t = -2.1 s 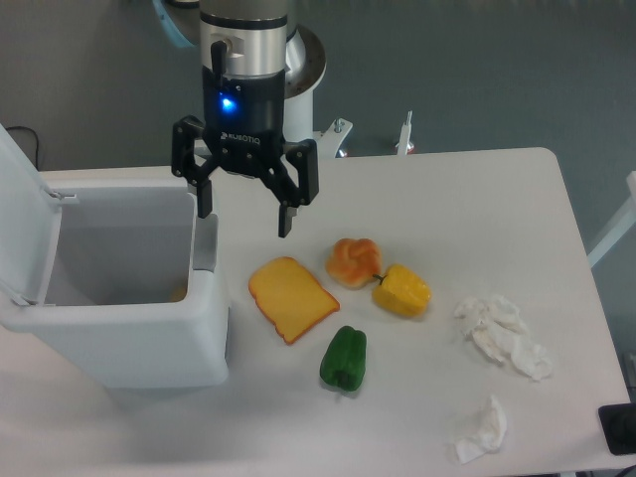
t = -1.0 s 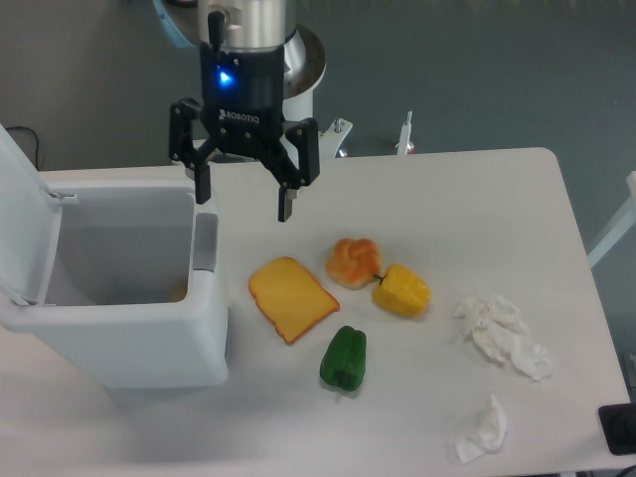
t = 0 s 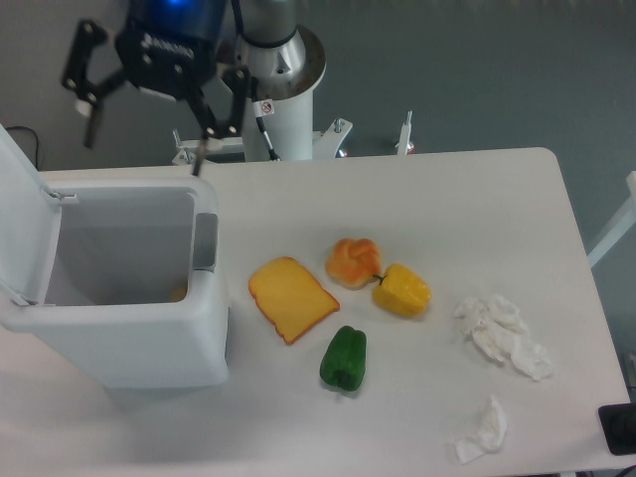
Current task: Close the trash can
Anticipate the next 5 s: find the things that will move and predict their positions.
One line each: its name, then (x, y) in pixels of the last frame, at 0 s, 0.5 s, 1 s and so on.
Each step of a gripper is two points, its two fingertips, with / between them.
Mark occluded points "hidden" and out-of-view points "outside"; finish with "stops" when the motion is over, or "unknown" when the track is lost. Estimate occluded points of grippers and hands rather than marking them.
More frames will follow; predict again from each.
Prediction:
white trash can lid: (12, 212) (12, 212) (12, 212) (12, 212) (12, 212) (13, 211) (17, 209) (31, 208) (56, 215) (79, 226) (85, 235)
gripper: (190, 175)/(92, 147) (88, 88)/outside outside outside outside outside outside outside (4, 221)/outside (62, 217)/outside (97, 225)/(14, 193)

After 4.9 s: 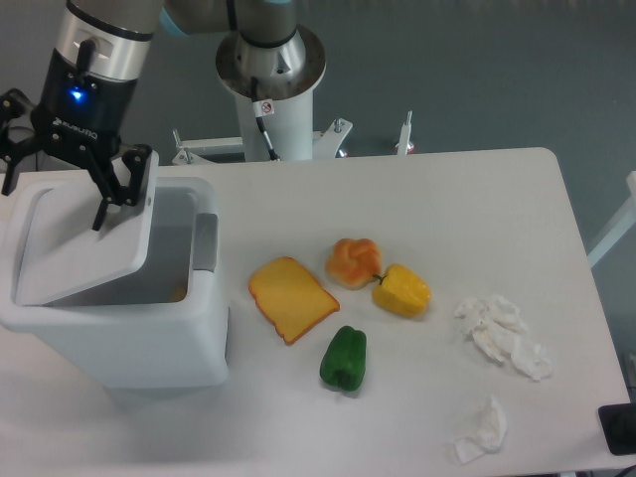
white trash can lid: (84, 234) (93, 241) (99, 244) (102, 245) stops
gripper: (94, 225)/(11, 192) (138, 234)/(57, 207) (154, 239)/(75, 213) (164, 243)/(88, 217) (169, 245)/(93, 220) (174, 247)/(98, 223) (174, 249)/(99, 225) (175, 245)/(101, 221) (180, 235)/(103, 211) (265, 222)/(186, 208) (374, 180)/(303, 177)

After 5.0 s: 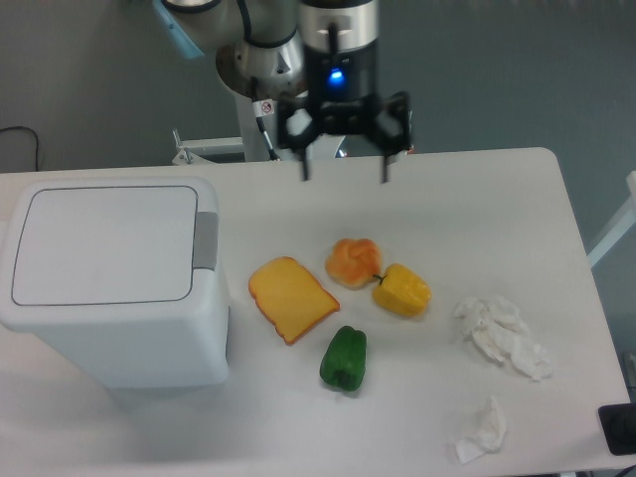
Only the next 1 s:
gripper: (374, 180)/(303, 177) (477, 128)/(407, 136) (546, 65)/(480, 69)

